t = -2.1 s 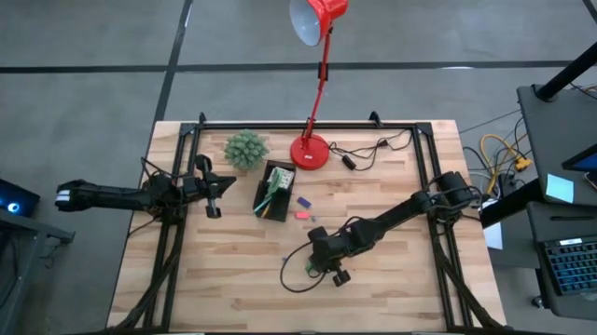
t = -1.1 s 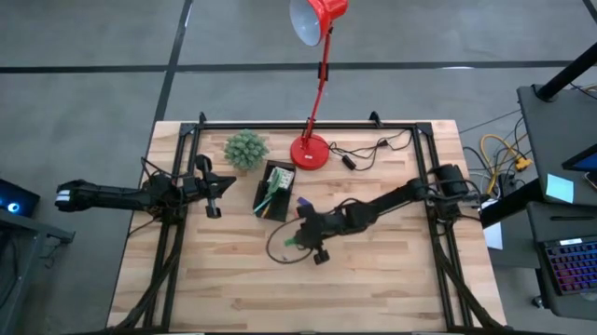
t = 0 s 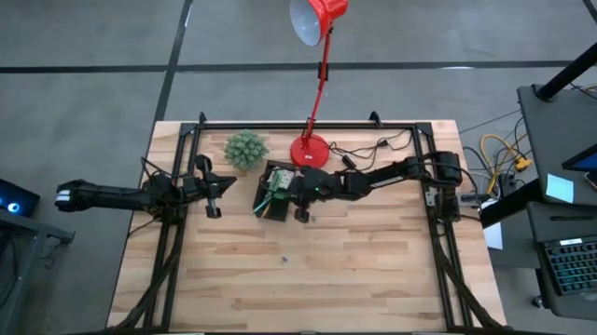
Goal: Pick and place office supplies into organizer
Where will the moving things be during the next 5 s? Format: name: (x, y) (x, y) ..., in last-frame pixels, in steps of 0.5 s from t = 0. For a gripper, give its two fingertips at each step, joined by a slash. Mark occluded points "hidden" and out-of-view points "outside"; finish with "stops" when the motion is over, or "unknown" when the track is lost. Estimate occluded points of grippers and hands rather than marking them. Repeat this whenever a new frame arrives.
right gripper: (283, 191)/(282, 199) (283, 191)/(282, 199) (285, 189)/(282, 197) (284, 190)/(282, 197) (284, 191)/(280, 199) (287, 195)/(285, 206) (292, 202)/(293, 216) (297, 206)/(298, 222) (299, 208)/(301, 222) stops

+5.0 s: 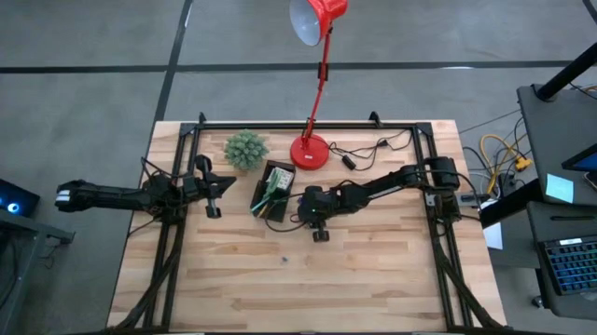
pink eraser: hidden hidden (286, 215) (282, 207) (279, 198) stops
right gripper: (300, 211)/(301, 220) (300, 210)/(301, 218) (291, 210)/(292, 218) (285, 202)/(284, 211) (282, 195)/(280, 203) (283, 197)/(280, 205) (281, 195)/(278, 203) (281, 195)/(278, 203) (281, 194)/(278, 203) (283, 193)/(279, 204) (290, 193)/(287, 205)

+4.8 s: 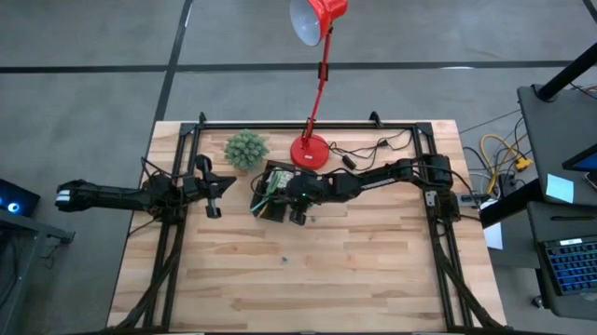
right gripper: (285, 193)/(283, 204) (298, 193)/(295, 206) (301, 195)/(298, 207) (303, 197)/(300, 206) (303, 198)/(300, 205) (301, 196)/(298, 204) (292, 196)/(289, 203) (283, 195)/(280, 202) (277, 195)/(274, 202) stops

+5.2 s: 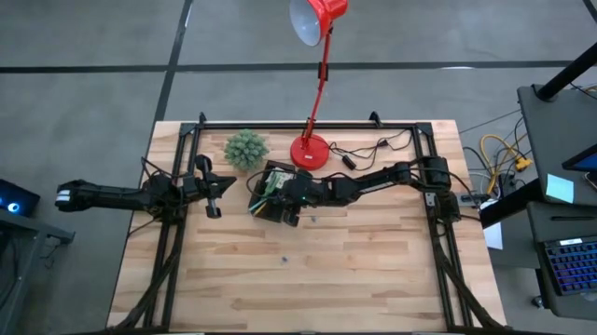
right gripper: (279, 195)/(275, 205) (295, 200)/(295, 211) (302, 212)/(306, 222) (306, 215)/(311, 224) (309, 215)/(314, 223) (311, 216)/(314, 222) (311, 218)/(313, 220) (309, 217)/(311, 220) (304, 216)/(306, 219) (287, 214)/(288, 217) (276, 212)/(276, 215)

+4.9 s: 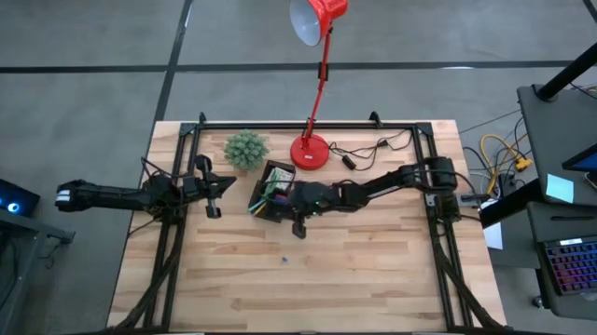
right gripper: (276, 213)/(276, 216) (276, 209)/(276, 212) (276, 208)/(276, 211) (276, 208)/(275, 213) (275, 208)/(274, 214) (276, 215)/(276, 222) (280, 234)/(282, 241) (283, 253)/(288, 260) stops

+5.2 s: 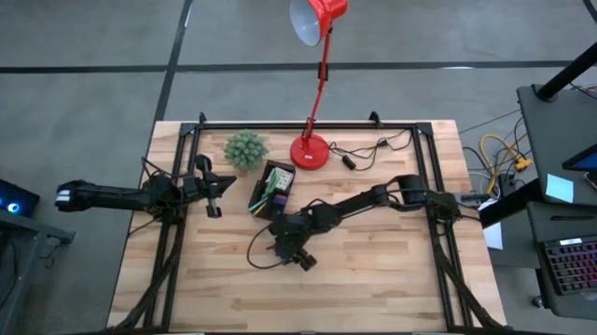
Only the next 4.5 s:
right gripper: (281, 256)/(286, 262) (282, 257)/(286, 262) (283, 258)/(286, 261) (284, 257)/(285, 259) (275, 237)/(276, 239) (271, 222)/(272, 225) (270, 214)/(270, 217) (269, 208)/(269, 216) (275, 204)/(275, 213) (323, 203)/(323, 209)

